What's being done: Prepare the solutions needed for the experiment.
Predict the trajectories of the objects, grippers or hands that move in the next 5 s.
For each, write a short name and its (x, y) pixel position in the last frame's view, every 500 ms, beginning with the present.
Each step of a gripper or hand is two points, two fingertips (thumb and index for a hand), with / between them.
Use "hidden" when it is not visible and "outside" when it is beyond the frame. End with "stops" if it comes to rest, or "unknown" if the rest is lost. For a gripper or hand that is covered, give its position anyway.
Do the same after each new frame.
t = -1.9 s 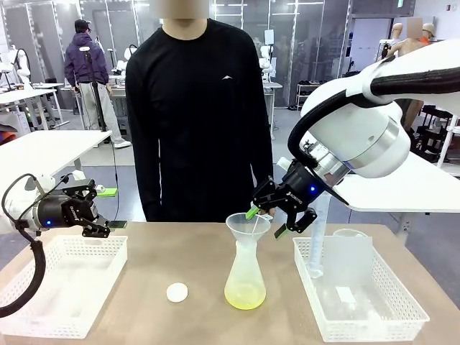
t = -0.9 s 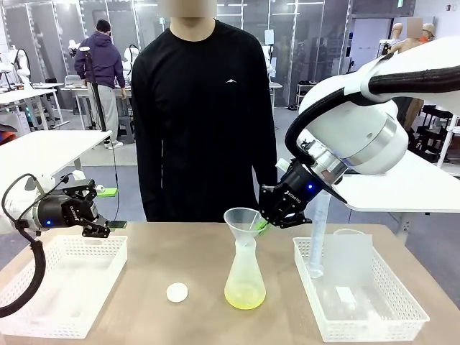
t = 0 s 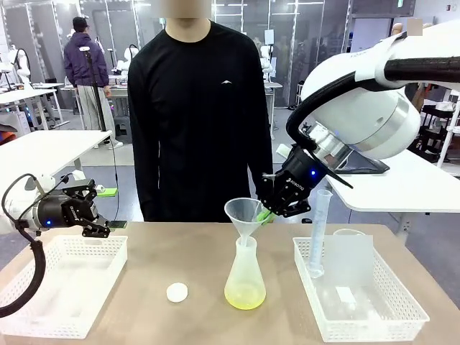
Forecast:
clear plastic funnel: (247, 220) (249, 206) (258, 196) (283, 202) (319, 218) (354, 234) (354, 262) (353, 291) (355, 302) stops
conical flask with yellow liquid: (245, 276) (245, 276) (245, 276) (245, 276) (245, 276) (245, 276) (243, 264) (234, 238) (228, 221) (226, 214) (227, 209)
white screw cap: (177, 293) (177, 293) (177, 293) (177, 293) (177, 293) (177, 293) (177, 293) (177, 293) (177, 293) (177, 293) (181, 277)
hand on the right: (264, 219)/(268, 224) (262, 219)/(267, 224) (261, 219)/(266, 224) (256, 223)/(265, 230) (247, 229)/(265, 240) (238, 236)/(264, 250) (233, 229)/(254, 244) (232, 201)/(240, 219) (228, 186)/(231, 203) (222, 184)/(229, 194) (218, 183)/(228, 187)
robot's right gripper: (260, 222)/(259, 221) (264, 208)/(263, 207) (273, 192)/(272, 191) (310, 202)/(309, 201) (372, 213)/(371, 212) (381, 229)/(379, 228) (374, 268)/(372, 267) (372, 275)/(359, 268) (371, 269)/(353, 259) stops

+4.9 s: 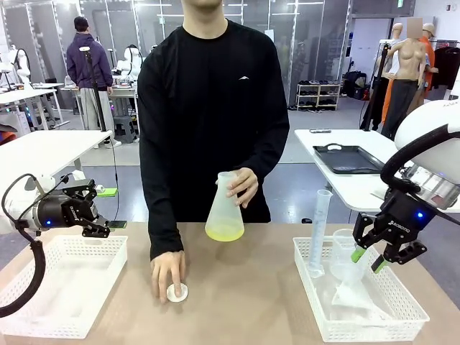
conical flask with yellow liquid: (225, 208) (230, 208) (215, 204) (219, 205) (223, 206) (224, 210) (221, 218) (214, 259) (211, 274) stops
white screw cap: (177, 293) (198, 221) (211, 171) (216, 173) (220, 175) (222, 180) (219, 187) (214, 226) (211, 242) stops
hand on the left: (183, 280)/(178, 295) (204, 210)/(197, 224) (212, 167)/(213, 179) (216, 159)/(214, 178) (220, 152)/(216, 177) (222, 156)/(216, 181) (221, 176)/(215, 191) (220, 218)/(210, 232) (214, 231)/(192, 242) (177, 215)/(167, 221) outside
hand on the right: (217, 183)/(227, 188) (218, 183)/(229, 186) (209, 179)/(218, 180) (212, 180)/(221, 184) (214, 180)/(223, 187) (217, 181)/(227, 193) (221, 182)/(232, 203) (257, 200)/(260, 210) (268, 209)/(269, 215) (264, 217)/(270, 222) (261, 215)/(264, 221)
robot's left gripper: (117, 195)/(126, 223) (117, 195)/(126, 223) (117, 195)/(126, 223) (117, 195)/(126, 223) (117, 195)/(126, 223) (117, 195)/(126, 223) (117, 195)/(126, 223) (117, 195)/(126, 223) (117, 195)/(126, 223) (117, 195)/(126, 223) (120, 184)/(133, 204)
robot's right gripper: (372, 270)/(353, 260) (360, 268)/(343, 257) (333, 257)/(322, 244) (319, 243)/(316, 226) (312, 238)/(311, 220) (311, 234)/(311, 216) stops

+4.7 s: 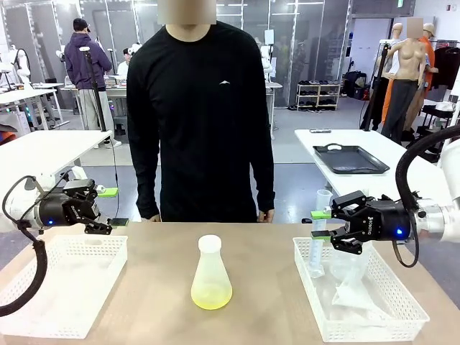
clear plastic funnel: (358, 302) (358, 302) (358, 302) (358, 302) (358, 302) (349, 289) (338, 272) (325, 244) (321, 202) (338, 160) (349, 158)
white perforated plastic basket: (358, 289) (358, 289) (358, 289) (358, 289) (358, 289) (347, 278) (334, 264) (320, 236) (316, 196) (331, 155) (342, 154)
clear graduated cylinder: (318, 234) (318, 234) (318, 234) (318, 234) (318, 234) (312, 226) (304, 215) (296, 196) (298, 165) (310, 132) (324, 134)
clear plastic beaker: (349, 256) (349, 256) (349, 256) (349, 256) (349, 256) (341, 248) (332, 237) (322, 215) (319, 181) (328, 144) (341, 145)
hand on the left: (159, 219)/(155, 226) outside outside (227, 218)/(221, 225) (293, 252)/(297, 262) (316, 266)/(322, 277) (324, 272)/(330, 283) (315, 249)/(315, 261) (315, 206)/(310, 217) (338, 162)/(333, 170) (352, 158)/(347, 166)
hand on the right: (259, 218)/(266, 224) (262, 212)/(264, 219) (264, 205)/(263, 211) (275, 194)/(277, 200) (298, 198)/(291, 203) (304, 204)/(299, 212) (307, 209)/(306, 222) (303, 199)/(304, 212) (302, 172)/(305, 180) (314, 139)/(317, 144) (327, 139)/(331, 144)
robot's left gripper: (118, 195)/(128, 222) (126, 178)/(141, 193) (152, 184)/(166, 189) (149, 184)/(163, 189) (166, 187)/(180, 186) (194, 196)/(208, 188) (197, 198)/(210, 189) (204, 208)/(215, 197) (206, 223)/(220, 206) (196, 225)/(214, 209) (196, 225)/(214, 210)

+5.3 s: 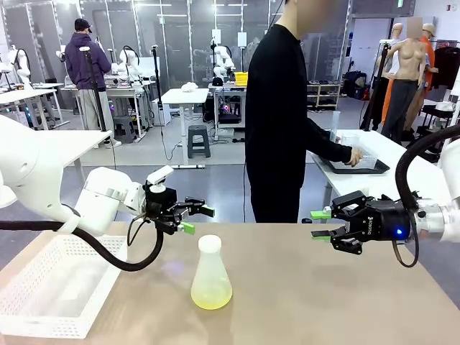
conical flask with yellow liquid: (211, 275) (211, 275) (211, 275) (211, 275) (211, 275) (211, 275) (211, 275) (209, 275) (207, 271) (202, 262) (178, 243)
white screw cap: (210, 244) (210, 244) (210, 244) (210, 244) (210, 244) (210, 244) (209, 244) (208, 243) (207, 239) (202, 229) (178, 210)
hand on the left: (361, 155)/(356, 165) (363, 157)/(357, 165) (367, 156)/(361, 164) (372, 155)/(366, 162) (374, 155)/(369, 162) stops
robot's left gripper: (196, 231)/(214, 214) (194, 245)/(216, 227) (191, 252)/(215, 235) (199, 256)/(224, 240) (202, 264)/(229, 248) (204, 266)/(233, 251) (207, 266)/(231, 254) (215, 264)/(225, 259) (219, 261)/(224, 258) (216, 248)/(223, 245) (199, 222)/(207, 219)

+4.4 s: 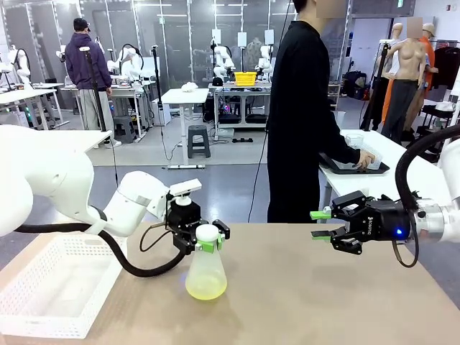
conical flask with yellow liquid: (206, 265) (183, 247) (160, 229) (126, 229) (86, 243) (55, 254) (68, 266) (76, 259) (75, 261) stops
white screw cap: (207, 233) (183, 214) (158, 195) (122, 194) (77, 207) (42, 218) (57, 234) (65, 229) (63, 231) stops
robot's left gripper: (217, 253)/(224, 250) (203, 226)/(211, 223) (177, 210)/(185, 207) (126, 207)/(133, 203) (75, 220)/(81, 215) (65, 230)/(70, 225) (78, 244)/(81, 239) (88, 239)/(91, 233) (87, 242)/(90, 237) (83, 244)/(87, 237) (74, 253)/(85, 236)

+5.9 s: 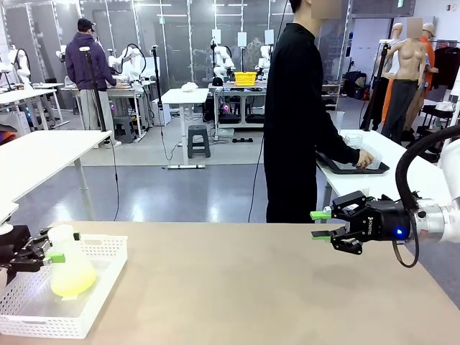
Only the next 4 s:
robot's left gripper: (65, 259)/(79, 237) (65, 259)/(79, 238) (65, 259)/(79, 238) (46, 254)/(59, 233) (19, 248)/(36, 232) outside/(14, 227) outside/(32, 222) (25, 204)/(49, 231) (32, 205)/(53, 234)

